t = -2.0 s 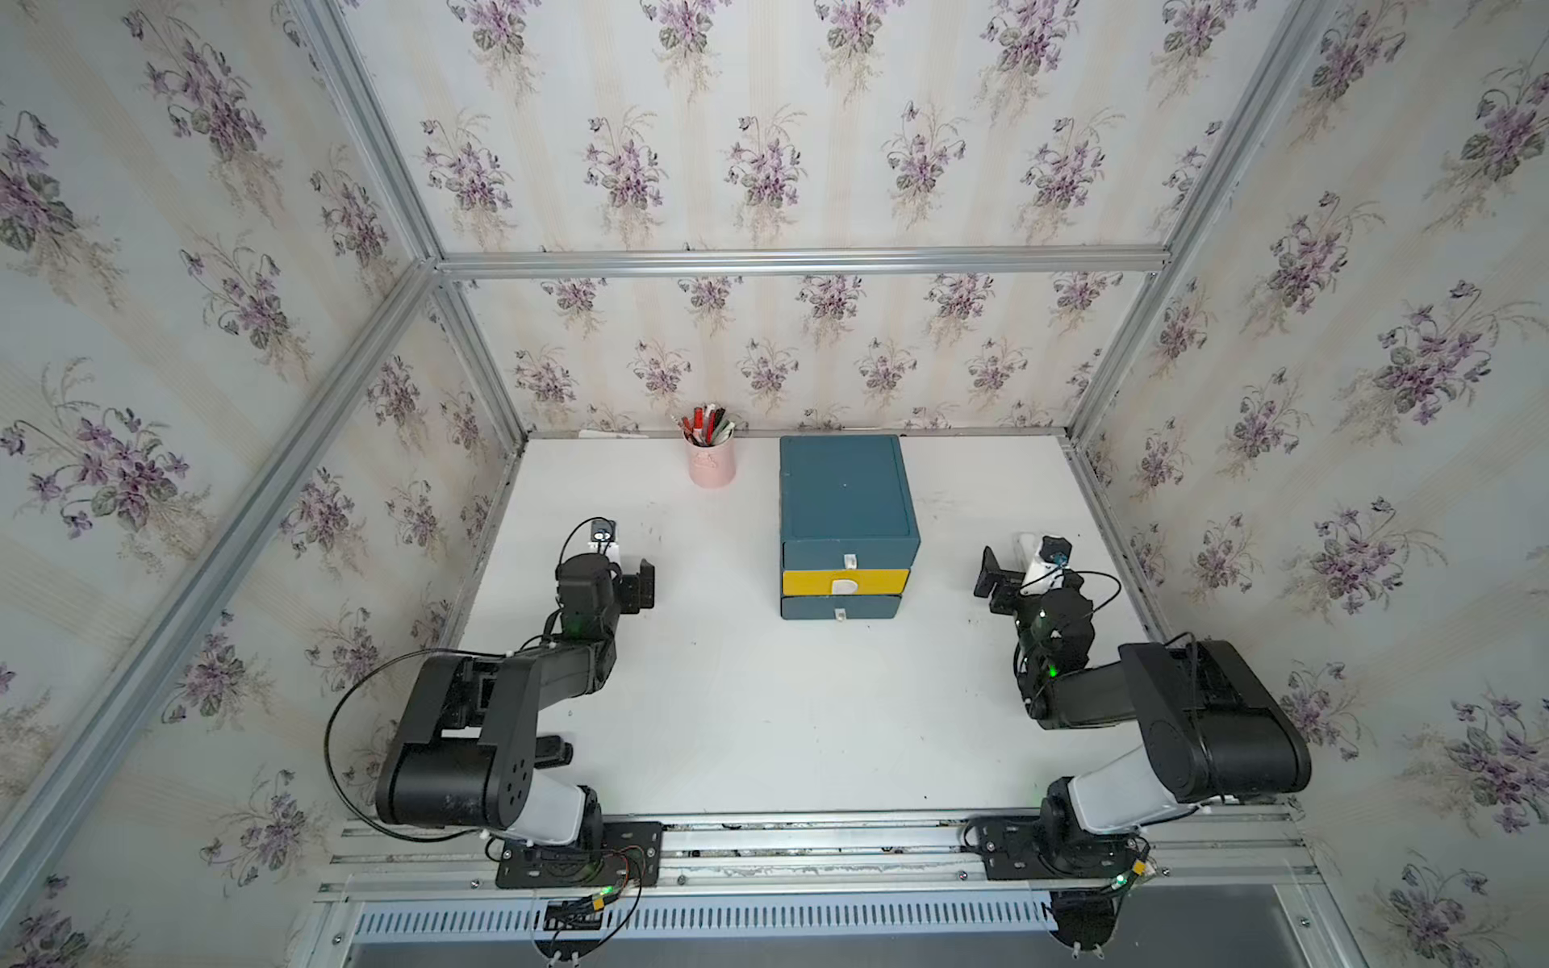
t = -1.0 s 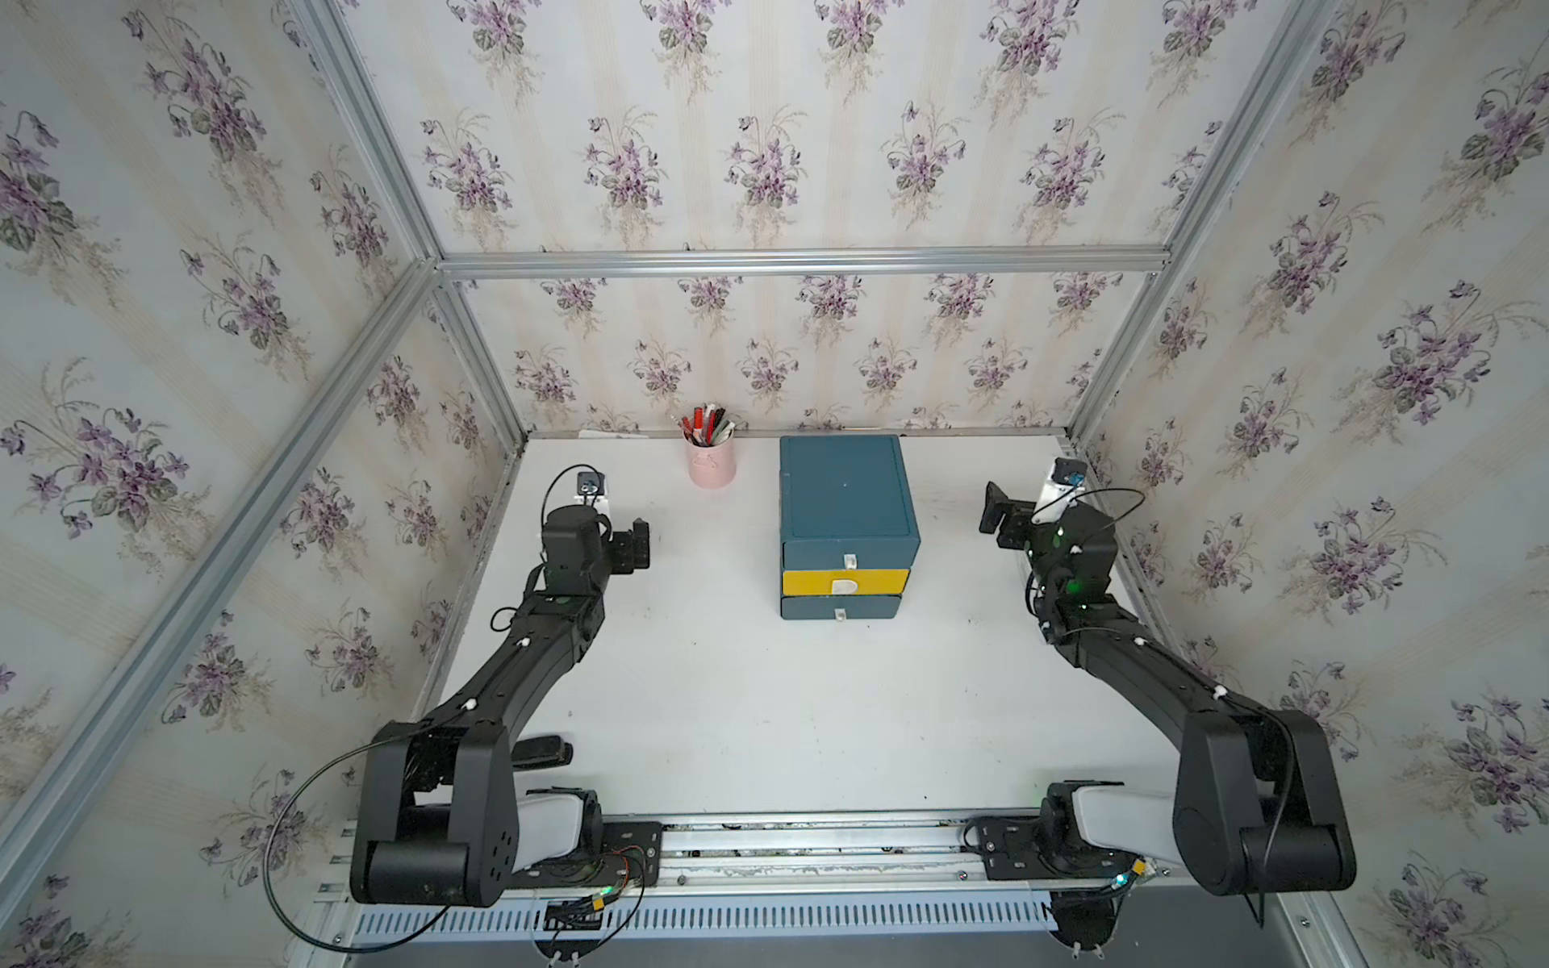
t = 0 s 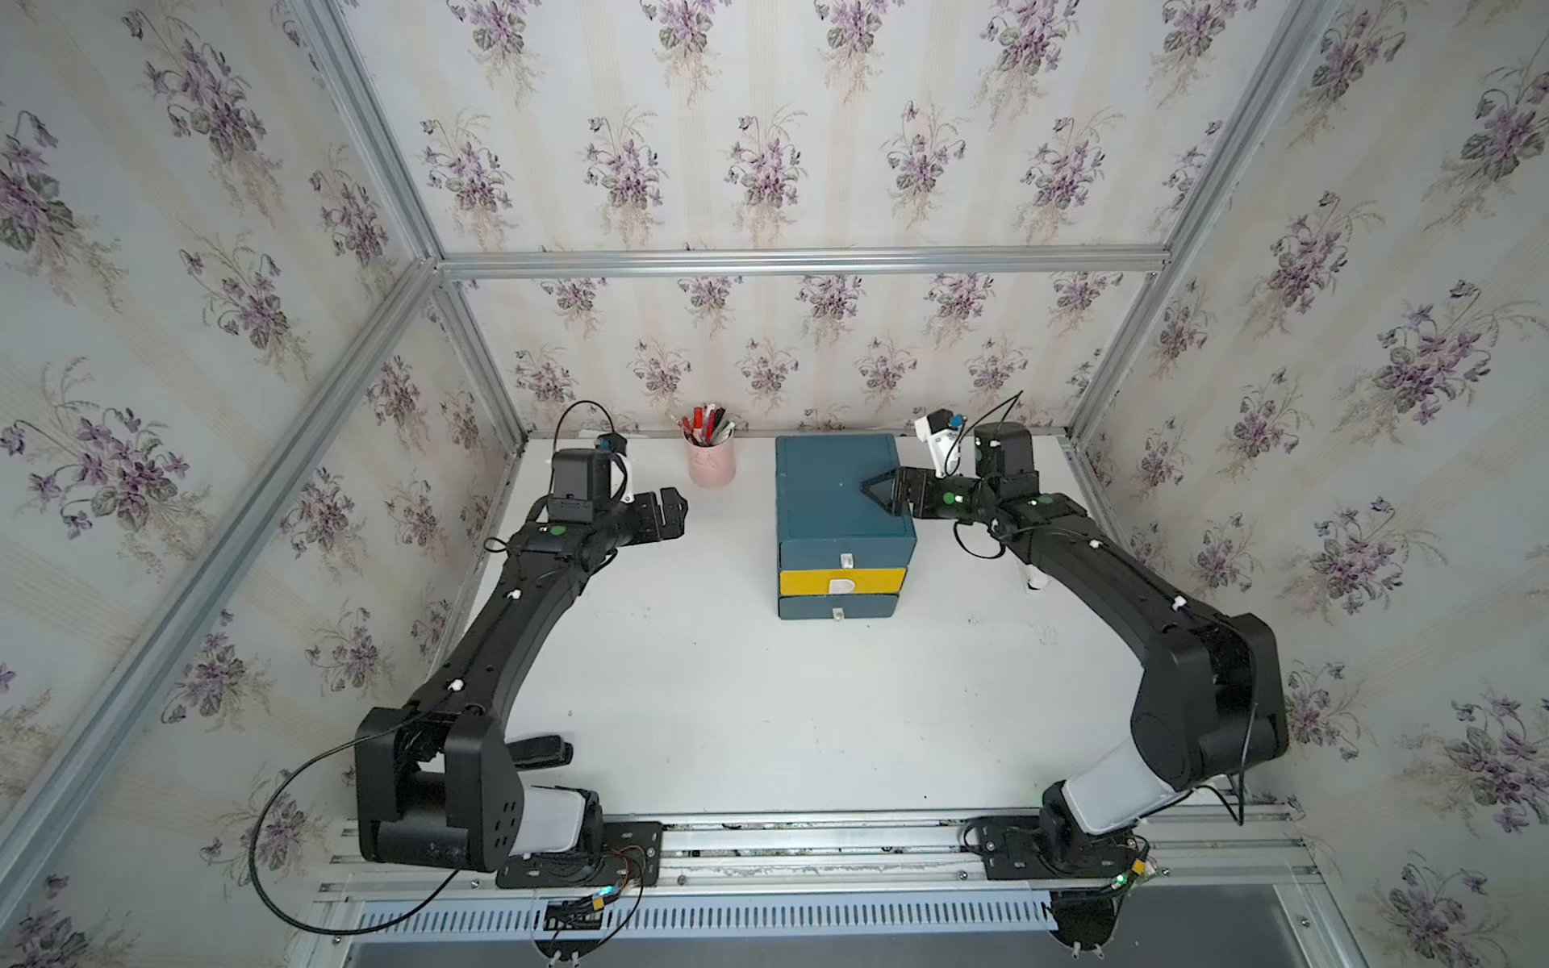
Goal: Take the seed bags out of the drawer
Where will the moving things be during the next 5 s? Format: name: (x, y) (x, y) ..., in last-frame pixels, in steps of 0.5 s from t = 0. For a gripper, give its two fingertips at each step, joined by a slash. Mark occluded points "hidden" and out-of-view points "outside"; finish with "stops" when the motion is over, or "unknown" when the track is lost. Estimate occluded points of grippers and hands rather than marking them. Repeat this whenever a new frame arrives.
teal drawer cabinet: (842, 523) (801, 524) (760, 525) (766, 521) (781, 511) stops
teal drawer: (845, 503) (801, 502) (758, 501) (764, 498) (781, 492) (782, 489) (784, 489) (786, 493) (796, 526) (808, 559) (818, 581)
yellow drawer: (840, 535) (800, 535) (760, 535) (765, 532) (776, 523) stops
green and white seed bag: hidden hidden hidden hidden hidden hidden hidden hidden (794, 524) (806, 552) (816, 569)
left gripper: (678, 491)/(682, 530) (686, 489)/(691, 522) (695, 486)/(700, 513) (731, 489)/(735, 511) (745, 482)/(745, 506) stops
right gripper: (862, 484)/(888, 511) (814, 478)/(840, 501) (767, 472)/(791, 491) (789, 479)/(815, 502) (821, 534)/(850, 560) (796, 542)/(823, 564) (794, 535)/(814, 555) (804, 540)/(811, 548) (817, 571)/(824, 578) (833, 607)/(840, 615) (842, 632)/(849, 639)

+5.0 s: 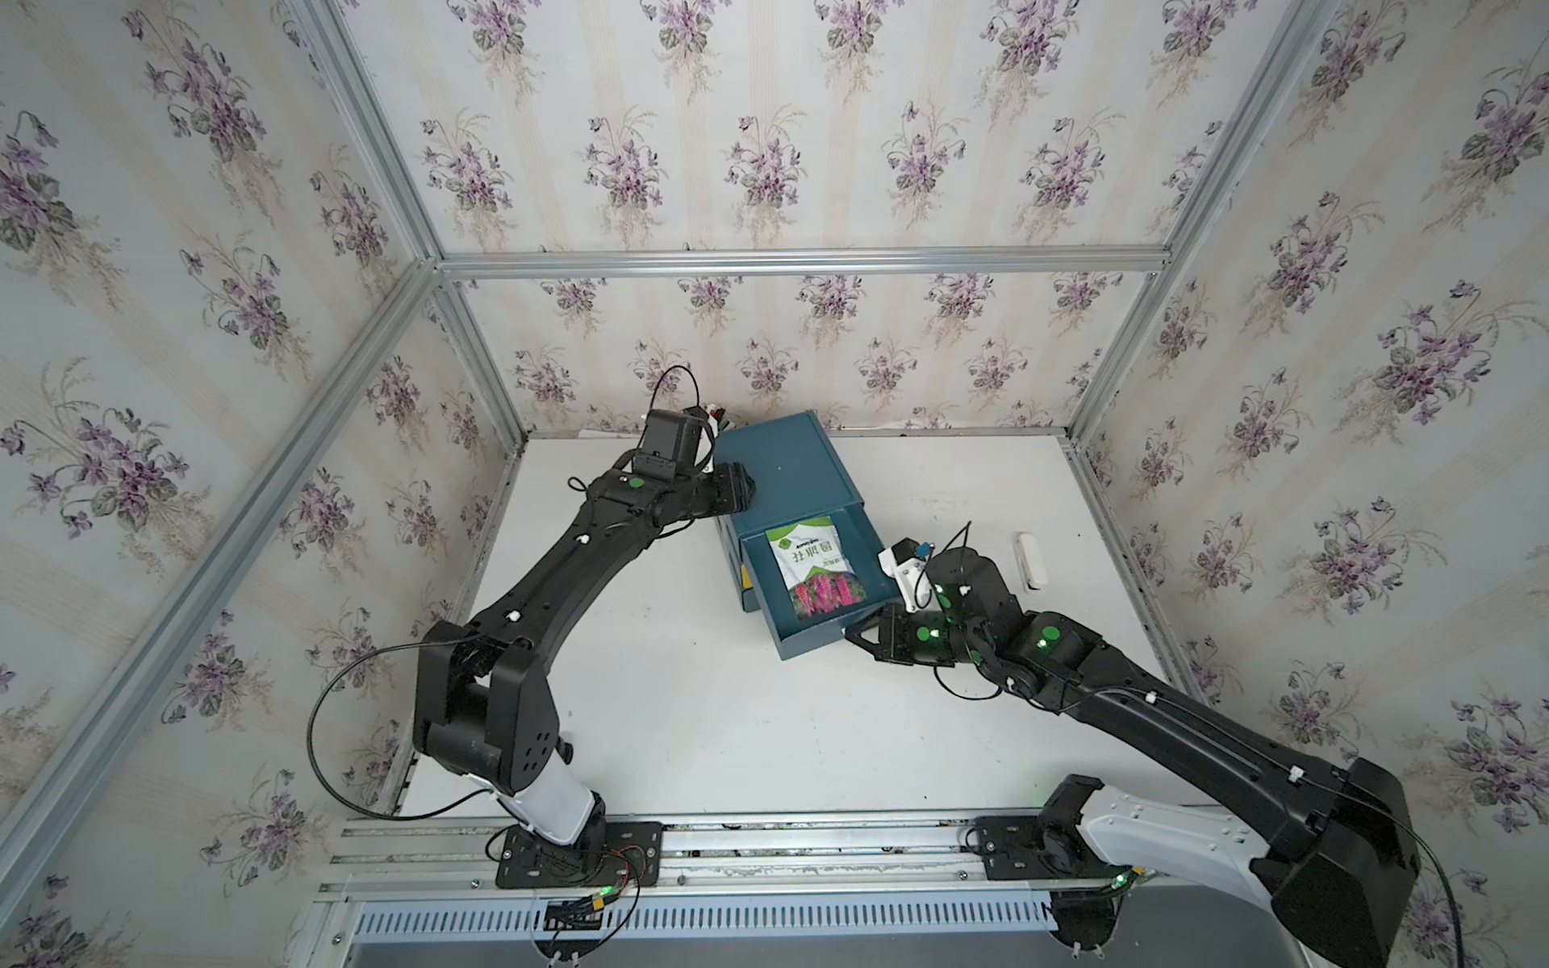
green and white seed bag: (816, 569) (821, 578) (816, 574) (816, 574) (816, 574) (816, 574) (816, 574) (816, 574) (816, 576) (799, 588) (791, 588)
right gripper: (842, 632)/(849, 639) (847, 649)/(854, 656) (835, 639)/(849, 653) (840, 636)/(864, 656) (835, 590)/(859, 612) (824, 556)/(845, 575) (816, 554)/(835, 571) (801, 559)/(816, 581) (796, 566)/(808, 588) stops

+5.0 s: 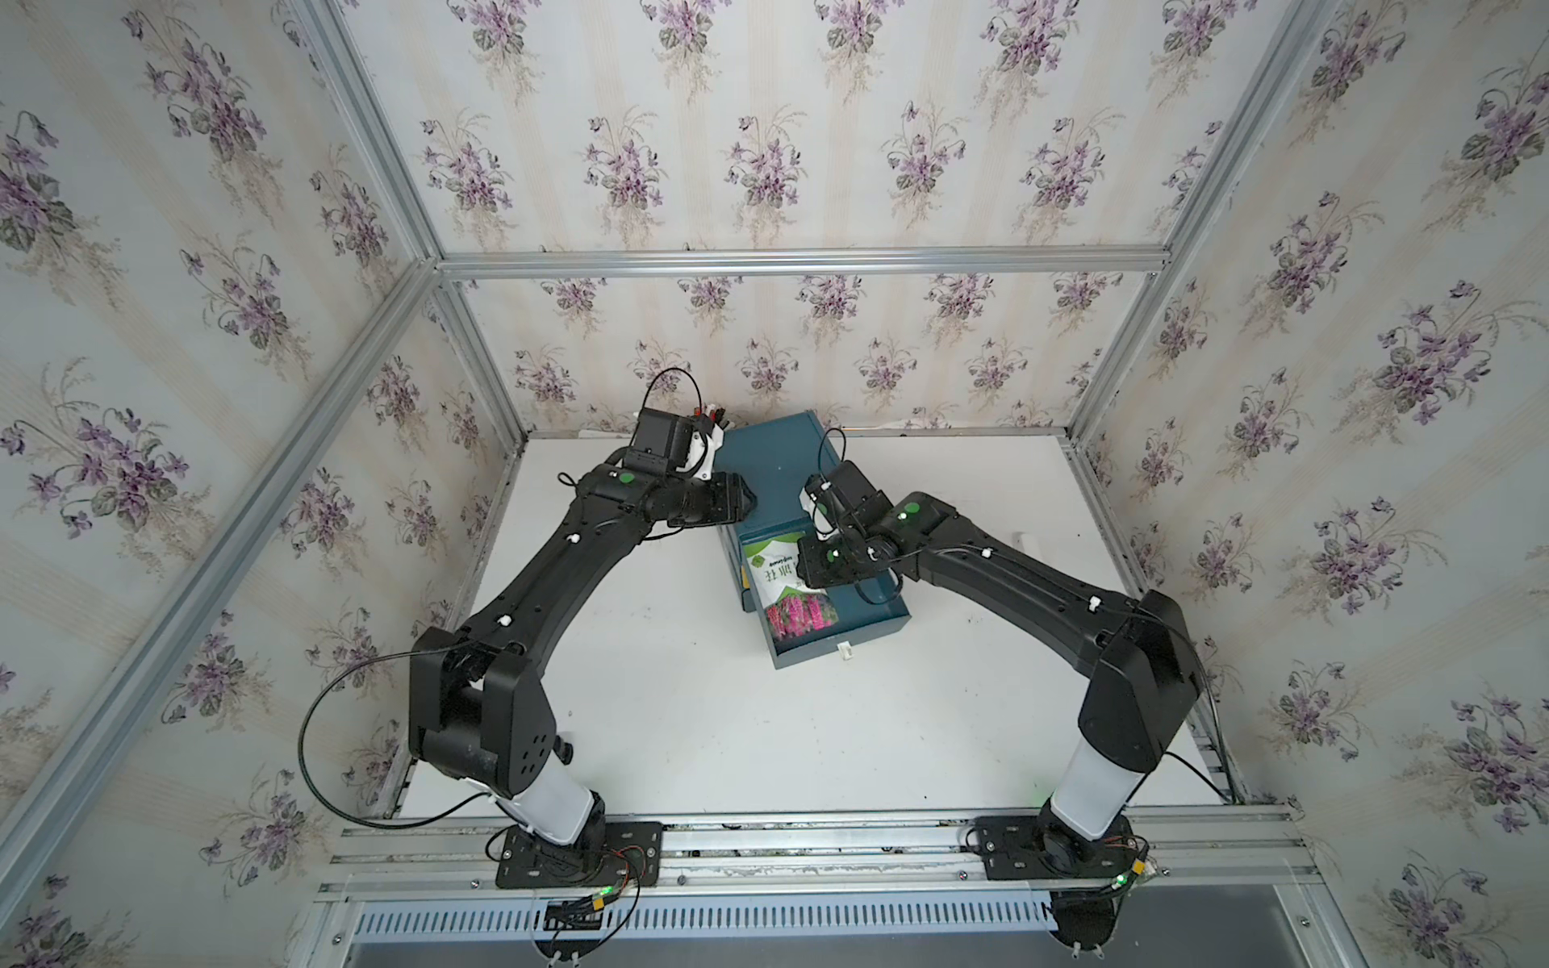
green and white seed bag: (791, 588) (791, 588) (794, 576) (814, 570) (849, 556) (908, 524) (953, 524) (953, 546) (950, 558) (948, 565) (947, 572)
right gripper: (796, 571)/(806, 586) (801, 578)/(806, 586) (806, 566)/(811, 574) (827, 557)/(832, 564) (862, 541)/(867, 549) (924, 510)/(929, 519) (968, 511)/(972, 519) (964, 530)/(969, 538) (956, 540)/(964, 551) (949, 546)/(963, 562) (943, 553)/(961, 574)

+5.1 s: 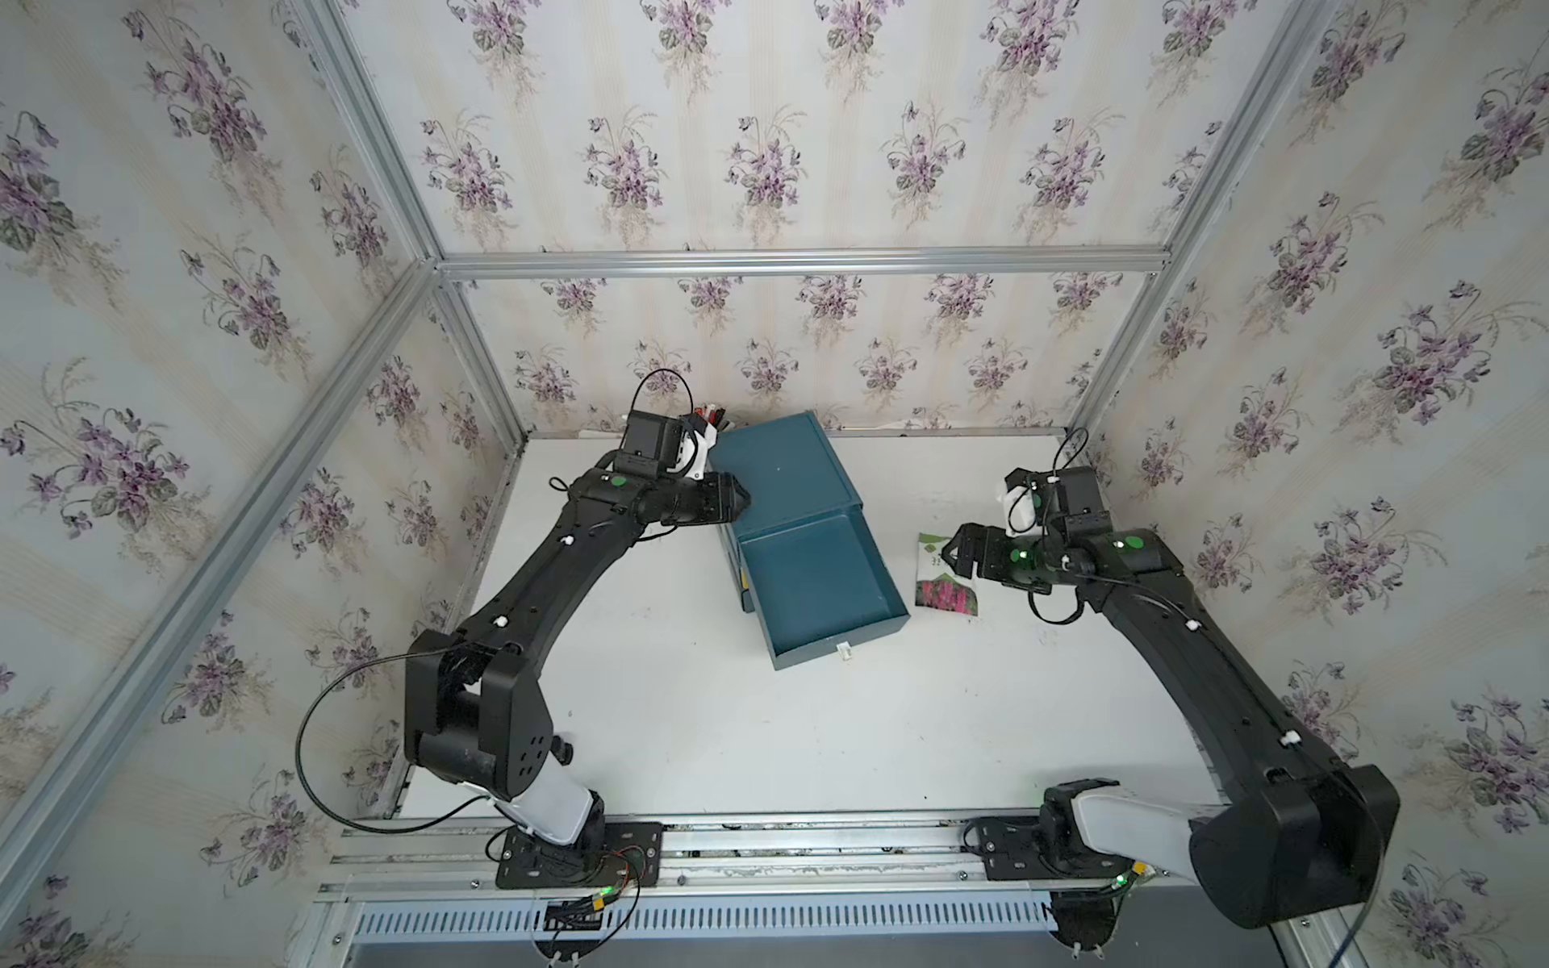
teal drawer: (821, 586) (821, 586) (821, 586) (821, 586) (818, 578) (809, 554) (796, 521) (787, 495) stops
right gripper: (941, 554)/(961, 576) (887, 593)/(915, 623) (840, 656)/(870, 691) (818, 664)/(842, 705) (805, 649)/(828, 694) (795, 616)/(815, 664) (785, 578)/(804, 623) (776, 553)/(793, 597) (781, 550)/(797, 593) (789, 564)/(802, 608) (791, 577)/(804, 622)

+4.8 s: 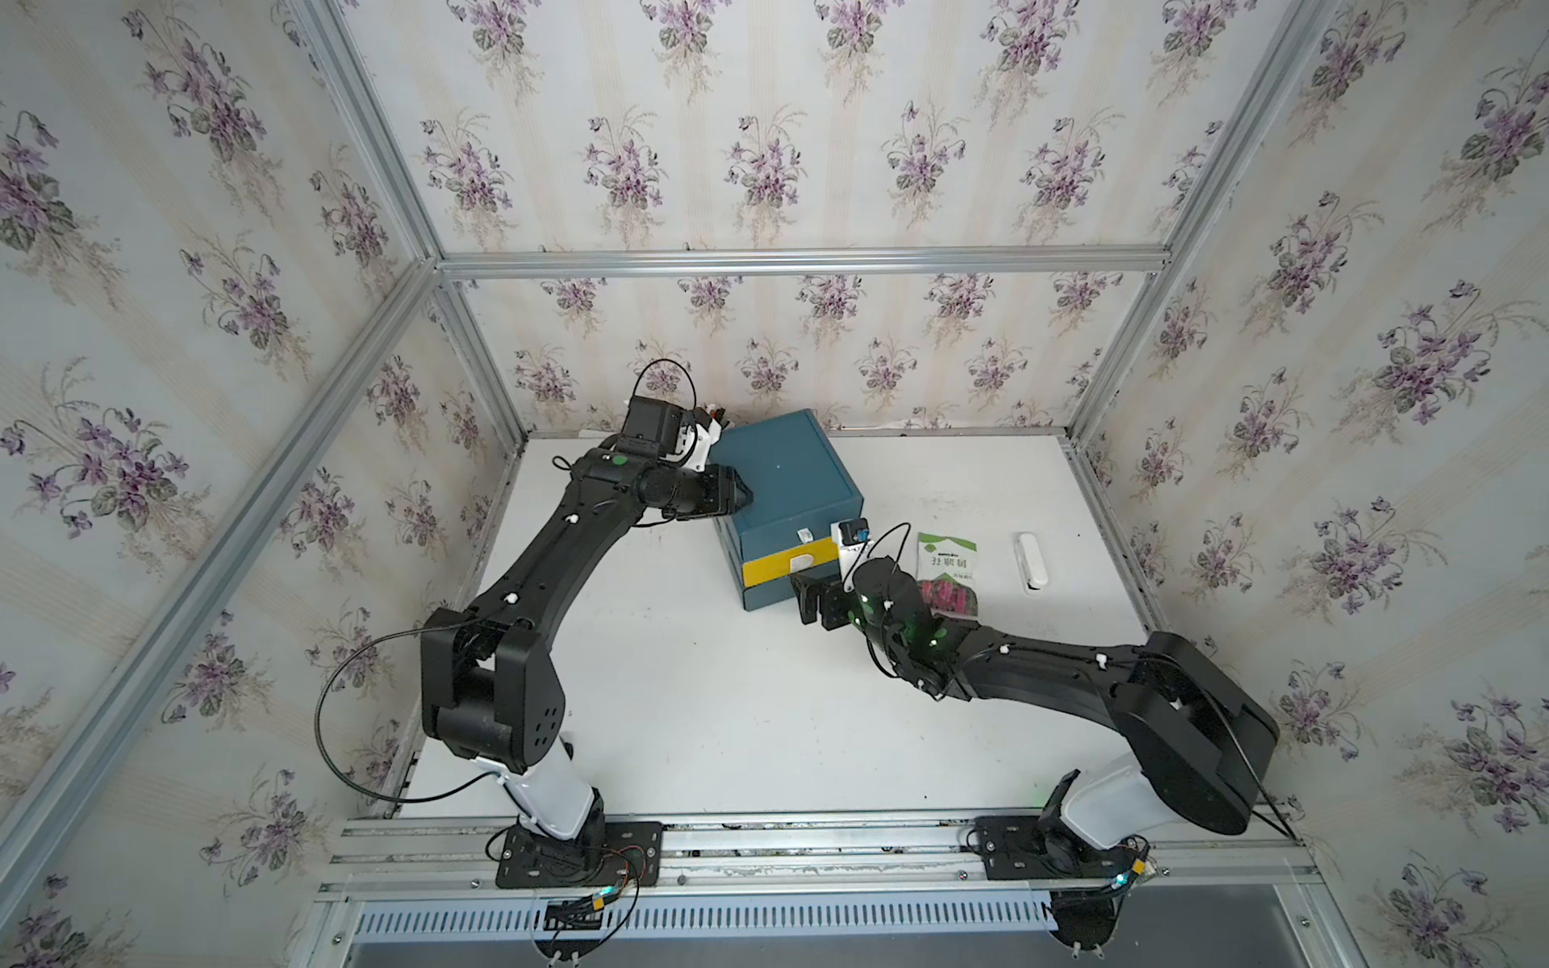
yellow drawer: (782, 515) (782, 515) (782, 515) (782, 515) (782, 514) (784, 515) (789, 531) (798, 551) (808, 574) (817, 591) (823, 601)
purple flower seed bag: hidden hidden hidden hidden hidden hidden (777, 542) (781, 554) (789, 575) (796, 594) (802, 606)
right gripper: (791, 576)/(804, 620) (791, 578)/(804, 624) (785, 572)/(797, 618) (784, 564)/(796, 610) (788, 562)/(800, 591) (791, 561)/(799, 572) (796, 577)/(804, 585) (805, 599)/(812, 606) (815, 625)/(822, 632) (823, 646)/(830, 652) (825, 661)/(835, 670)

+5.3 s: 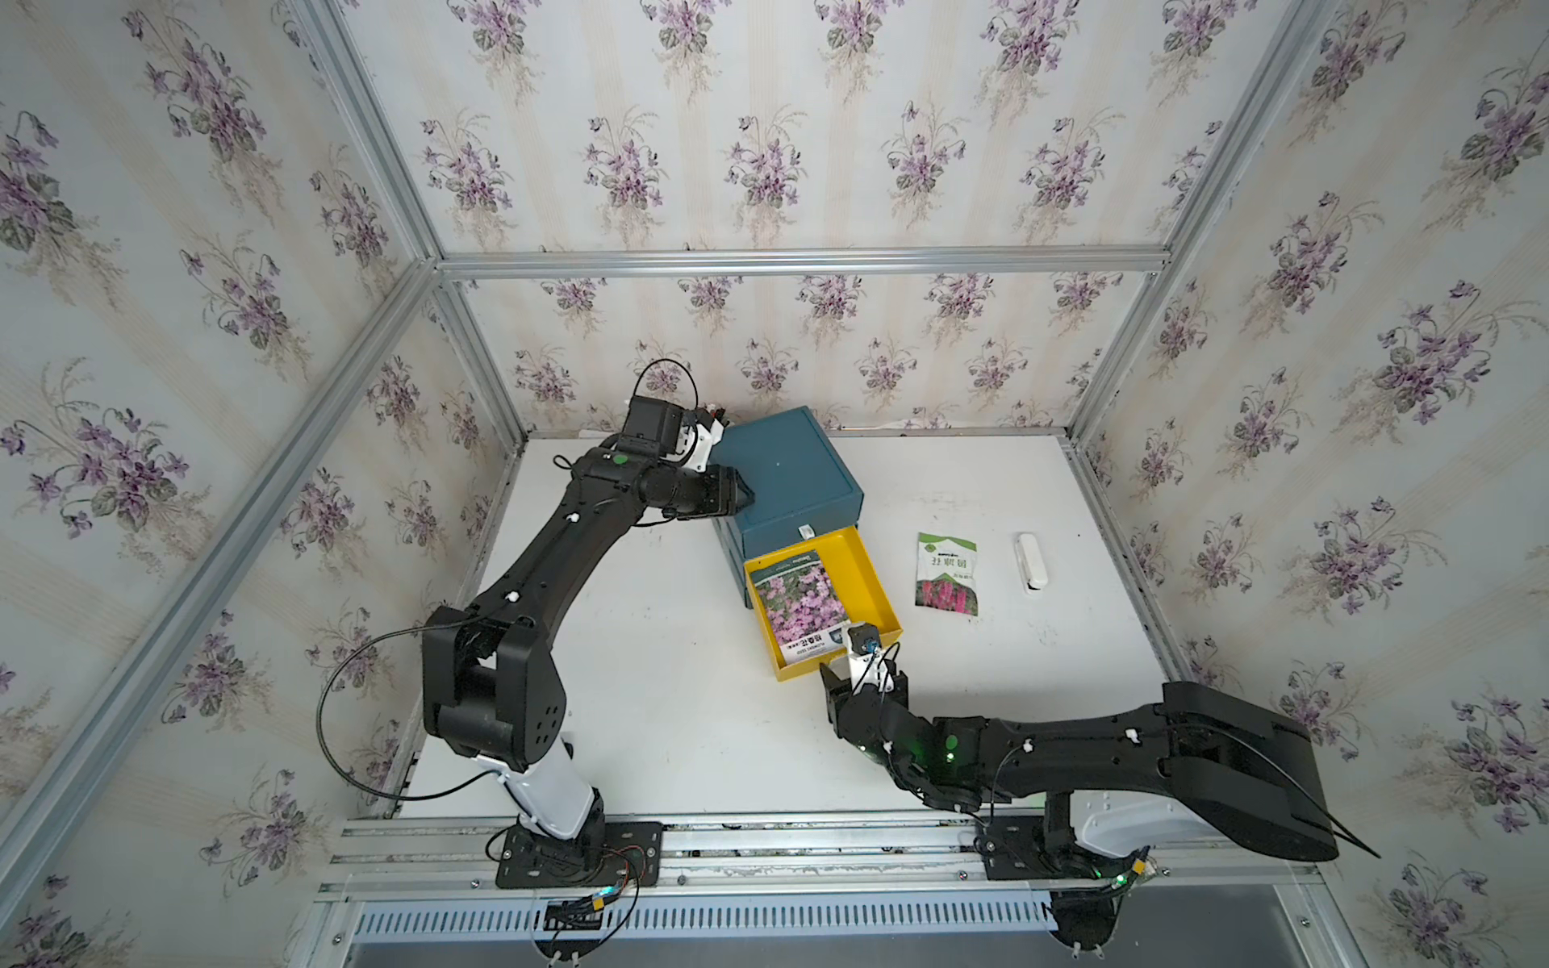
right gripper: (821, 665)/(835, 680) (821, 667)/(831, 714) (817, 642)/(832, 691) (804, 586)/(820, 626) (804, 582)/(818, 615) (805, 585)/(819, 613) (806, 591)/(821, 615) (808, 599)/(821, 617) (815, 604)/(823, 616) (821, 601)/(826, 608) (825, 590)/(830, 598)

